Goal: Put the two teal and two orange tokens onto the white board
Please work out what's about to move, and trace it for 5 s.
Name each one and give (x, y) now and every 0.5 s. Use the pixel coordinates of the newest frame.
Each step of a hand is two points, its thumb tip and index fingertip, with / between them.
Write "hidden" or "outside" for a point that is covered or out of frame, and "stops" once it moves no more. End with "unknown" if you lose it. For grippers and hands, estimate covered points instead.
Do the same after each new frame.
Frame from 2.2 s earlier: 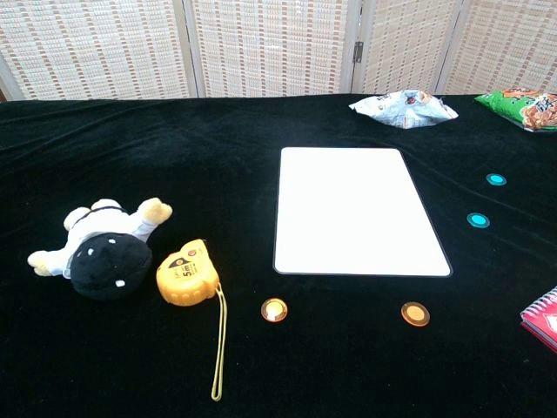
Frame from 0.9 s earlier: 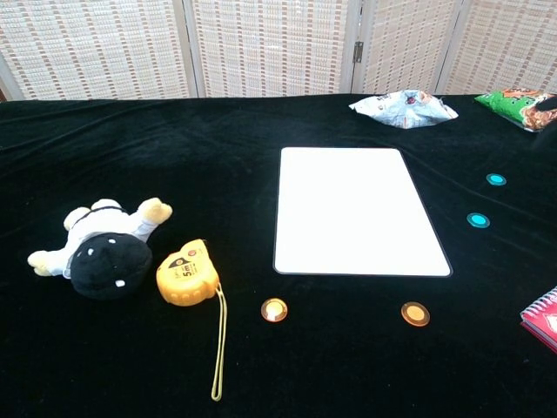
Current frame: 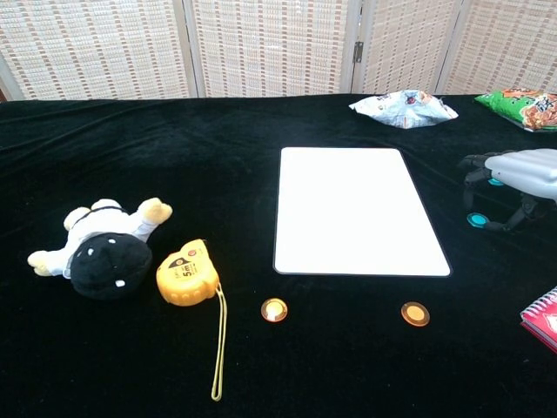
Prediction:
teal token: (478, 220) (480, 218) (479, 219) (479, 219) (455, 188) (407, 180) (358, 180) stops
right robot hand: (486, 226)/(469, 207) (483, 227)/(470, 210) (486, 227)/(472, 210) (488, 227)/(472, 211) (463, 198)/(448, 180) (414, 183)/(392, 152) (370, 174)/(342, 128) (472, 163)/(450, 133) (510, 176)/(490, 152) (506, 186)/(489, 170) (504, 185)/(488, 172)

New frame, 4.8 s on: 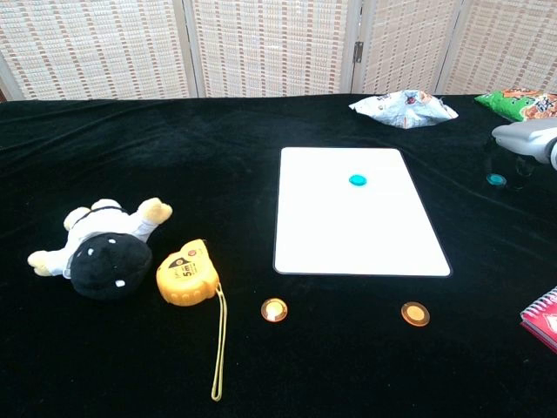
teal token: (496, 179) (496, 179) (448, 171) (400, 171) (390, 172) (379, 179) stops
right robot hand: (504, 185)/(488, 172) (503, 185)/(488, 173) (453, 178)/(440, 165) (405, 180)/(392, 166) (394, 181)/(382, 168) (385, 182)/(368, 164) (382, 165)/(354, 137) (385, 255)/(345, 229) (347, 315)/(303, 289) (304, 326)/(261, 303) (288, 322)/(252, 303)

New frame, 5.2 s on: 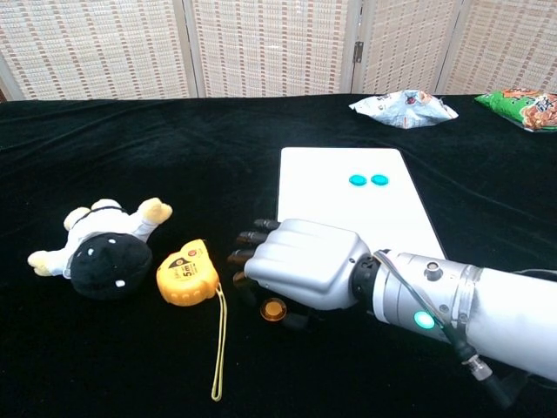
orange token: (273, 309) (282, 299) (324, 229) (362, 212) (368, 219) (364, 227) stops
orange token: hidden (415, 313) (415, 313) (415, 313) (415, 313) (415, 313) (415, 313) (415, 313) (415, 313) (421, 317) (416, 275)
right robot hand: (285, 320)/(252, 304) (293, 310)/(267, 293) (334, 241)/(312, 224) (371, 223)/(351, 207) (376, 229)/(357, 215) (374, 229)/(330, 185) (424, 258)/(376, 222) (441, 310)/(393, 283) (438, 325)/(397, 304) (438, 327)/(407, 309) (429, 284)/(403, 267)

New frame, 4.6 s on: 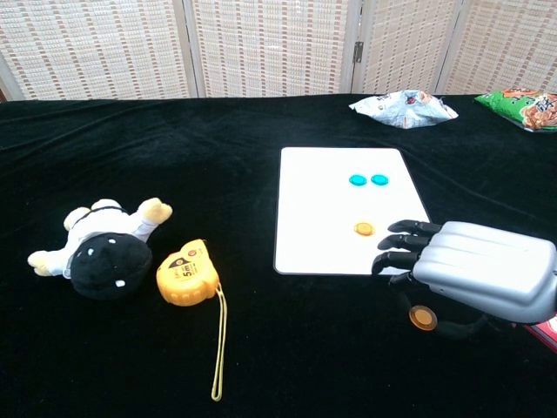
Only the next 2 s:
orange token: (423, 318) (414, 264) (402, 221) (393, 222) (389, 225)
right robot hand: (438, 327)/(409, 310) (427, 274)/(402, 256) (413, 231)/(392, 214) (404, 231)/(383, 215) (399, 233)/(369, 208)

